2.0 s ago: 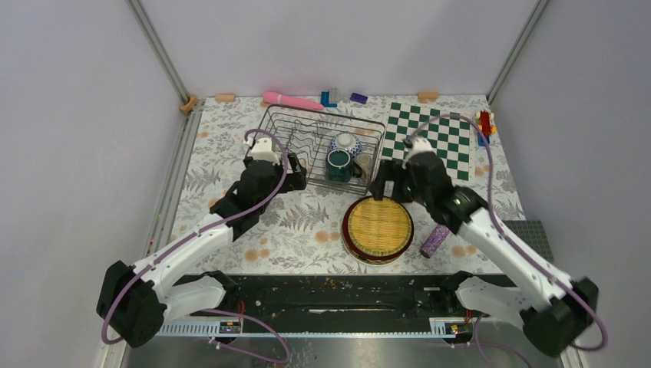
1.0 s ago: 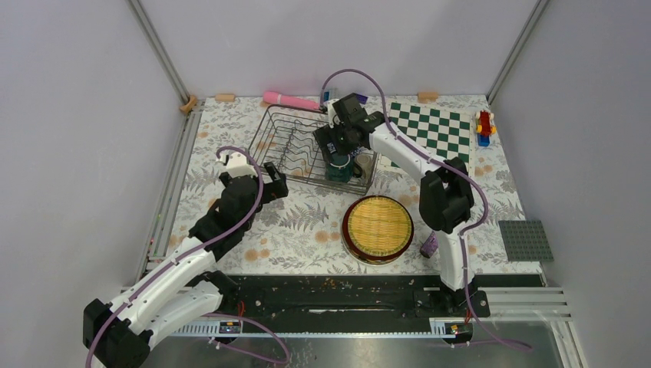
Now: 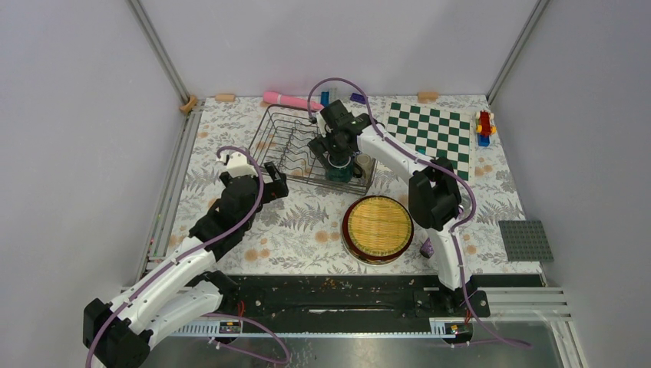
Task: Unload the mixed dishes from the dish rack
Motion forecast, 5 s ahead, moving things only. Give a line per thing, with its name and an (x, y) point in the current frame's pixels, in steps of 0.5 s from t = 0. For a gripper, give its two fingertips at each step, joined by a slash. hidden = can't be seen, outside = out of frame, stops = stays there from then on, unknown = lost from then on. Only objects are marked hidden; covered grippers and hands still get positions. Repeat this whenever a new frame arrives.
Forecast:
dark green mug: (342, 166) (340, 166) (336, 166) (331, 155) (327, 145) (324, 142) (327, 145) (331, 150) (333, 158) (328, 168) (299, 168)
robot's left gripper: (255, 180)/(284, 174) (255, 181)/(284, 174) (255, 180)/(284, 174) (256, 181)/(285, 175) (265, 179)/(292, 175) (298, 164)/(317, 168) (318, 166)/(328, 172) (328, 169)/(331, 173) (332, 176)/(333, 177) (327, 189)/(328, 191) (299, 180)/(301, 181)
robot's right gripper: (327, 168)/(348, 153) (326, 167)/(345, 154) (324, 165)/(346, 154) (322, 146)/(345, 142) (329, 132)/(347, 139) (329, 126)/(334, 140) (341, 132)/(340, 145) (340, 138)/(336, 152) (346, 146)/(340, 159) (355, 155)/(350, 168) (362, 160)/(360, 172)

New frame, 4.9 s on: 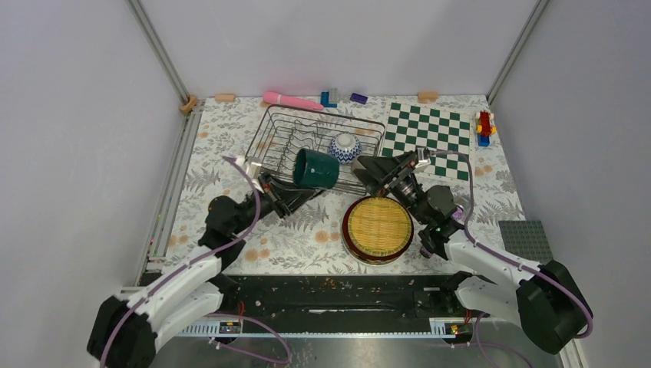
dark green mug: (316, 170) (257, 167) (231, 175) (232, 179) (234, 179) (235, 178) (236, 178) (236, 178) (236, 178) hidden hidden
robot's left gripper: (314, 186)/(315, 188) (257, 187)/(260, 185) (238, 193)/(241, 191) (240, 198)/(243, 195) (241, 197)/(243, 194) (241, 196)/(244, 193) (242, 193)/(245, 191) (242, 191)/(247, 187) (232, 192)/(251, 174) (232, 187)/(253, 168) (244, 180)/(267, 167)
robot's right gripper: (360, 156)/(356, 168) (371, 169)/(376, 178) (391, 175)/(401, 184) (396, 179)/(408, 189) (397, 182)/(409, 192) (398, 181)/(410, 192) (399, 181)/(411, 192) (399, 181)/(411, 192) (400, 182)/(412, 193) (390, 173)/(411, 182) (349, 159)/(377, 154)

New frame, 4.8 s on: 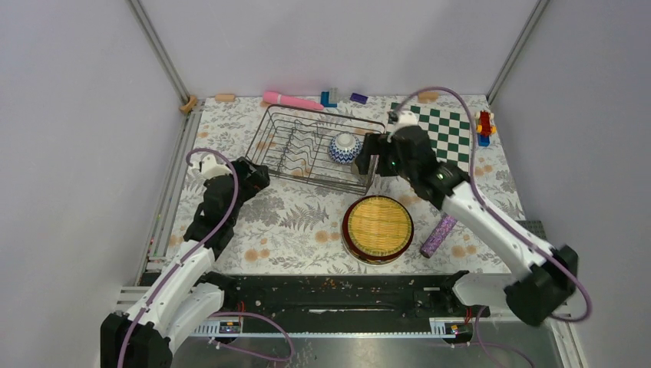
small beige cup: (362, 166) (362, 166) (362, 166) (362, 166) (363, 167) (363, 168) (364, 169) (364, 171) (362, 171) (358, 167) (337, 167)
robot's left gripper: (243, 180)/(265, 166) (245, 182)/(269, 169) (245, 183)/(269, 170) (245, 183)/(269, 171) (245, 183)/(269, 171) (245, 183)/(269, 171) (245, 183)/(269, 171) (244, 183)/(268, 171) (244, 183)/(268, 171) (248, 181)/(272, 170) (285, 176)/(302, 175)
robot's right gripper: (357, 160)/(386, 159) (341, 158)/(365, 143) (346, 160)/(368, 144) (348, 164)/(369, 150) (348, 168)/(369, 155) (350, 170)/(372, 157) (353, 171)/(374, 159) (354, 177)/(373, 167) (352, 175)/(370, 168) (348, 166)/(367, 161) (330, 164)/(346, 162)

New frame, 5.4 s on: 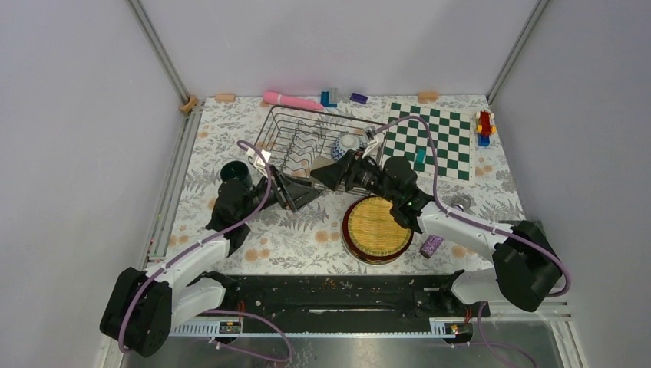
small beige cup: (322, 167) (322, 169) (319, 172) (298, 172) (267, 171) hidden hidden hidden hidden hidden hidden
robot's left gripper: (312, 184)/(321, 190) (323, 186)/(324, 189) (324, 191)/(324, 192) (305, 184)/(307, 185) (269, 185)/(272, 184) (268, 193)/(270, 191) (268, 194)/(271, 193) (269, 195)/(271, 193) (268, 197)/(271, 195) (259, 199)/(279, 187) (258, 186)/(281, 171)
robot's right gripper: (312, 171)/(323, 167) (309, 174)/(318, 169) (311, 178)/(321, 171) (329, 179)/(343, 170) (345, 179)/(362, 175) (352, 179)/(370, 176) (355, 179)/(375, 177) (356, 179)/(376, 177) (357, 178)/(378, 177) (358, 179)/(380, 179) (353, 169)/(380, 170)

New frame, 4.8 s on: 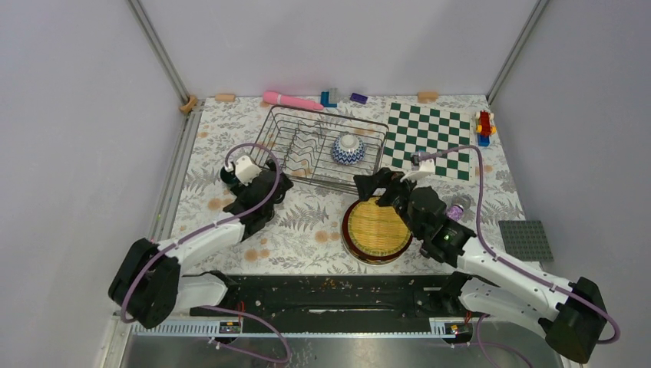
blue and white patterned bowl: (348, 149) (348, 149) (348, 149) (348, 149) (346, 149) (348, 152) (351, 159) (345, 158) (341, 154) (334, 153) (327, 152)
robot's left gripper: (259, 190)/(282, 174) (264, 181)/(289, 171) (267, 176)/(294, 168) (266, 175)/(293, 167) (266, 176)/(292, 167) (266, 176)/(293, 167) (269, 175)/(296, 168) (276, 173)/(302, 167) (293, 165)/(315, 162) (317, 158)/(330, 156) (336, 153)/(336, 154)
robot's right gripper: (356, 175)/(381, 176) (342, 149)/(371, 149) (332, 139)/(357, 136) (335, 137)/(357, 135) (339, 141)/(355, 139) (341, 140)/(356, 139) (347, 149)/(362, 148) (345, 148)/(359, 149) (345, 146)/(358, 149) (342, 146)/(351, 151) (339, 143)/(345, 148)

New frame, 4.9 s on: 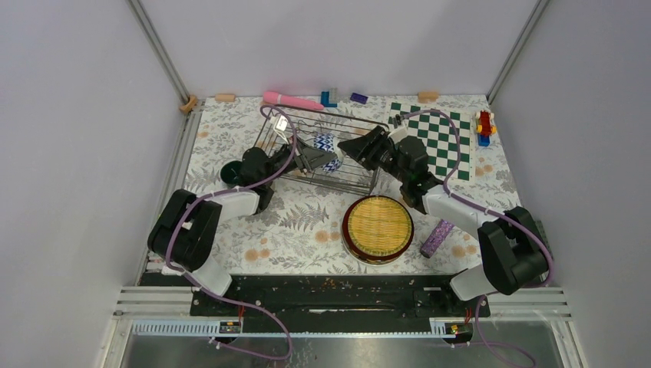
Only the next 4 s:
blue and white patterned bowl: (328, 152) (319, 157) (296, 178) hidden hidden hidden (299, 218) hidden (300, 213)
robot's left gripper: (336, 154)/(337, 154) (331, 158)/(331, 158) (307, 181)/(309, 181) (295, 201)/(298, 201) (300, 217)/(303, 218) (304, 222)/(306, 222) (305, 221)/(312, 222) (305, 220)/(316, 221) (297, 202)/(327, 203)
robot's right gripper: (339, 143)/(345, 149) (342, 142)/(347, 147) (368, 161)/(381, 165) (393, 179)/(413, 184) (394, 188)/(416, 194) (396, 190)/(419, 196) (397, 190)/(421, 196) (401, 188)/(425, 195) (403, 189)/(428, 197)

